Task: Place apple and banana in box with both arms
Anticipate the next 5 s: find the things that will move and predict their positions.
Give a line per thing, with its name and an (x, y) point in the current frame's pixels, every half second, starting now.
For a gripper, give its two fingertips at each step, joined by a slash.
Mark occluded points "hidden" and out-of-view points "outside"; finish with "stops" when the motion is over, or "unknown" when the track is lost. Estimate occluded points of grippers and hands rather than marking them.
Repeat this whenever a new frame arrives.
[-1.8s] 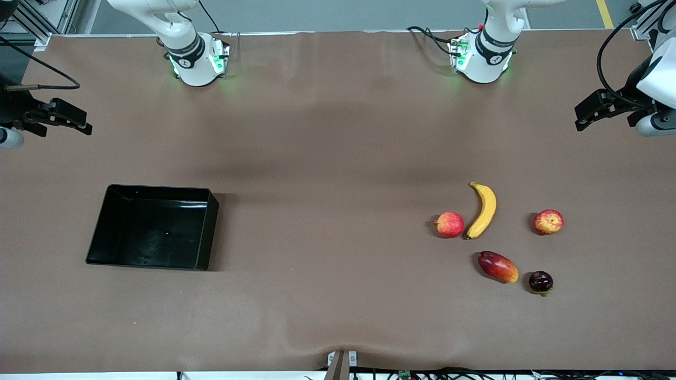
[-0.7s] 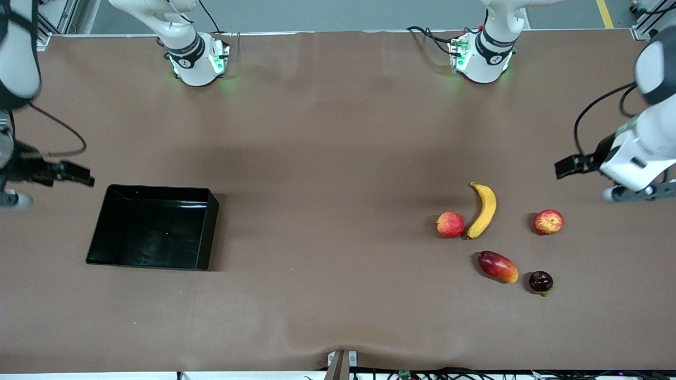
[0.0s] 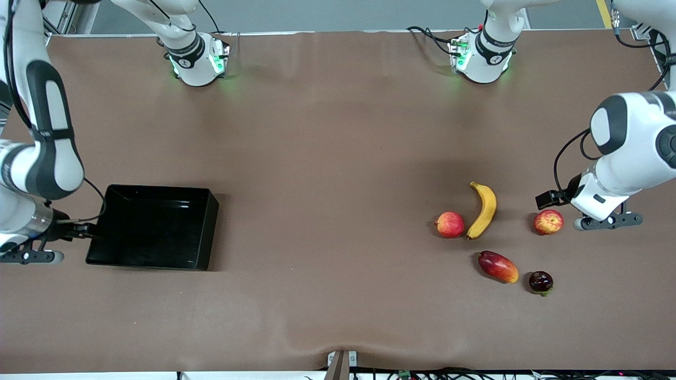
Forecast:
black box: (153, 227) (153, 227) (153, 227) (154, 225) (214, 225) (288, 221) (326, 206) (365, 191) (372, 189) stops
red-yellow apple: (548, 222) (548, 222) (548, 222) (548, 222) (546, 222) (529, 216) (484, 200) (439, 184) hidden hidden (397, 187)
robot's left gripper: (540, 207)/(573, 203) (546, 219)/(576, 216) (543, 221)/(571, 219) (539, 223)/(566, 221) (535, 225)/(556, 223) (534, 217)/(555, 216) (503, 196)/(527, 194) (432, 185)/(455, 180) (393, 186)/(414, 179) (386, 192)/(407, 186) (407, 208)/(435, 197)
robot's right gripper: (72, 238)/(104, 238) (80, 245)/(109, 244) (96, 239)/(117, 238) (110, 239)/(111, 239) (142, 251)/(143, 251) (256, 232)/(258, 232) (311, 199)/(312, 199) (306, 194)/(327, 196) (271, 199)/(301, 204) (209, 224)/(240, 225) (166, 260)/(196, 262)

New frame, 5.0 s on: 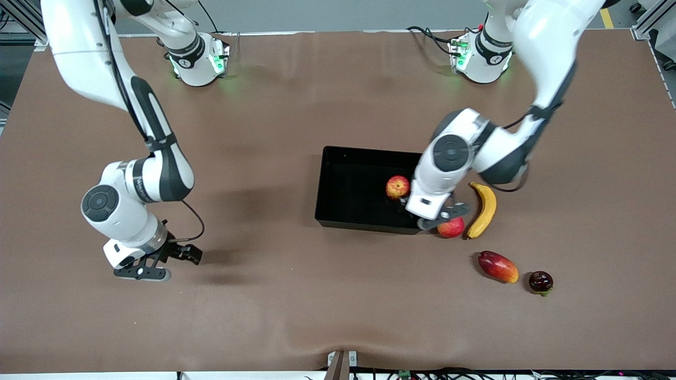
yellow banana: (485, 209) (485, 209) (485, 209) (487, 212) (492, 211) (456, 197) (407, 188) (382, 191) (356, 195) stops
robot's left gripper: (405, 208)/(433, 197) (490, 214)/(523, 209) (483, 209)/(511, 210) (484, 209)/(503, 212) (492, 210)/(504, 213) (468, 190)/(481, 192) (385, 178)/(397, 176) (358, 182)/(370, 179) (350, 188)/(361, 185) (346, 201)/(367, 196) (398, 214)/(430, 202)
robot's right gripper: (166, 260)/(196, 262) (147, 275)/(177, 278) (154, 269)/(183, 271) (160, 247)/(189, 247) (161, 212)/(189, 210) (156, 175)/(184, 172) (128, 151)/(160, 147) (96, 148)/(130, 143) (74, 147)/(113, 142) (57, 134)/(99, 128) (58, 127)/(99, 125)

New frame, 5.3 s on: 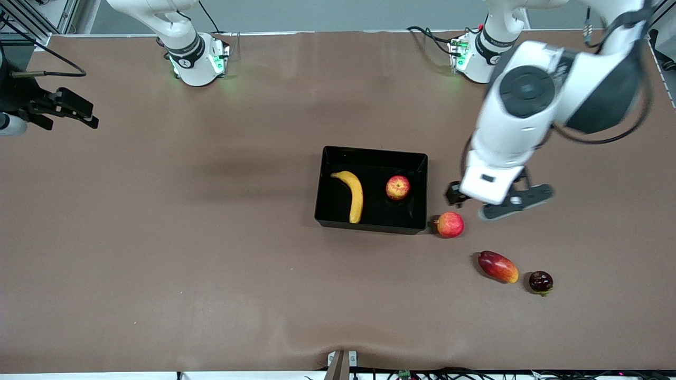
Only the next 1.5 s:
robot's left gripper: (460, 204)/(497, 191) (520, 177)/(563, 168) (557, 133)/(603, 130) (559, 113)/(605, 111)

